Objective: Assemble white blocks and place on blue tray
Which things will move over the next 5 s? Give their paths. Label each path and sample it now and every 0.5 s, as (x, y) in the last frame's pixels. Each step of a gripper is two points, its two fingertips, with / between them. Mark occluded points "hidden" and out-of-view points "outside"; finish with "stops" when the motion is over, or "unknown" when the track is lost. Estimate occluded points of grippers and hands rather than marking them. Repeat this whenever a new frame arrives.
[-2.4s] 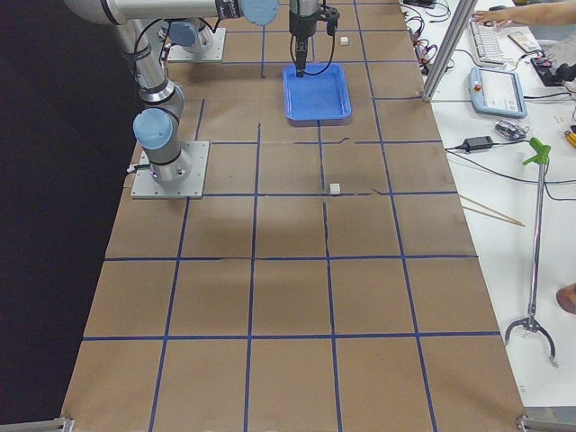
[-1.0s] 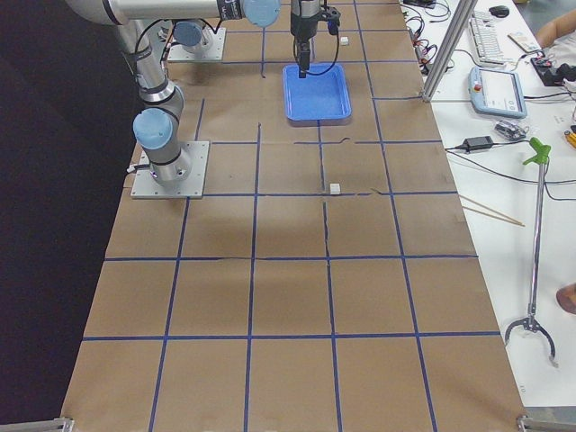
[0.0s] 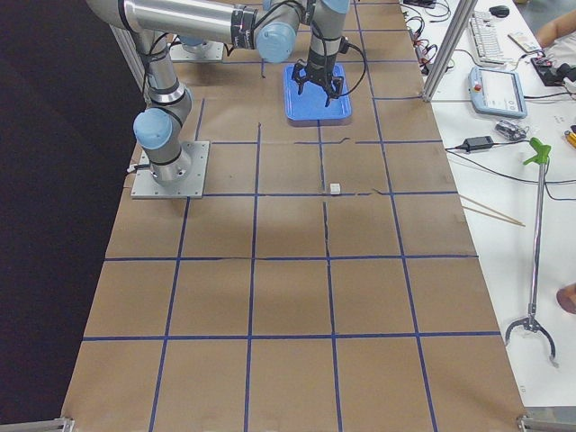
robot's left gripper: (359, 6)/(340, 10) (367, 20)/(348, 22) (367, 27)/(349, 28) (364, 33)/(346, 35) (359, 36)/(341, 37) (356, 37)/(338, 37) (356, 37)/(338, 37) (354, 40)/(337, 41) (352, 42)/(337, 42) (349, 39)/(342, 39) (346, 33)/(339, 33)
robot's right gripper: (302, 98)/(327, 109) (315, 135)/(343, 139) (335, 154)/(364, 154) (341, 169)/(368, 168) (337, 180)/(363, 180) (329, 182)/(354, 180) (325, 187)/(350, 185) (322, 191)/(346, 189) (322, 191)/(344, 190) (325, 191)/(342, 190) (327, 191)/(340, 190)

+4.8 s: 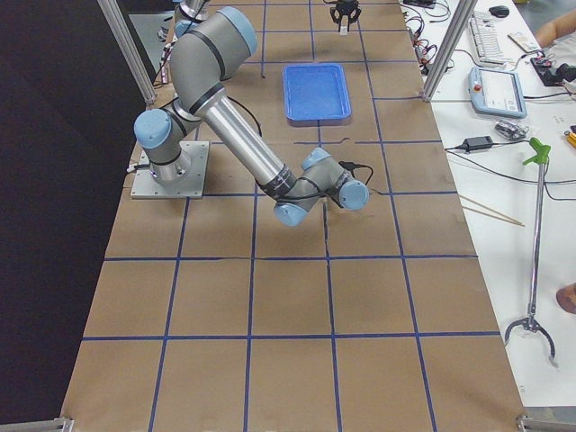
small white block: (343, 30) (337, 49) (330, 68) (325, 82) (324, 85) (323, 86) hidden hidden hidden hidden hidden
robot's left gripper: (347, 33)/(340, 33) (343, 43)/(335, 43) (338, 65)/(330, 66) (328, 85)/(320, 85) (329, 84)/(315, 84) (333, 57)/(312, 57) (323, 15)/(303, 17) outside outside outside outside
robot's right gripper: (327, 191)/(341, 190) (329, 190)/(339, 190) (334, 186)/(344, 185) (338, 159)/(347, 159) (328, 140)/(338, 139) (321, 130)/(330, 129) (321, 119)/(330, 118) (324, 101)/(332, 100) (323, 88)/(332, 88) (322, 90)/(330, 91) (324, 94)/(331, 94)

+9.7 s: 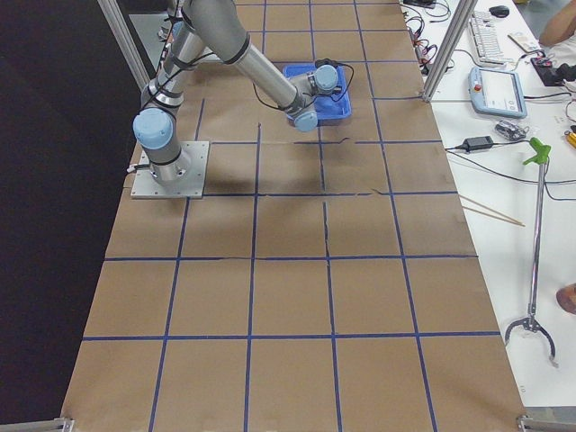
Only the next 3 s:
robot's right gripper: (317, 92)/(329, 93) (314, 91)/(334, 93) (318, 92)/(338, 94) (320, 87)/(340, 91) (319, 84)/(341, 92) (311, 76)/(331, 90) (305, 67)/(313, 84)

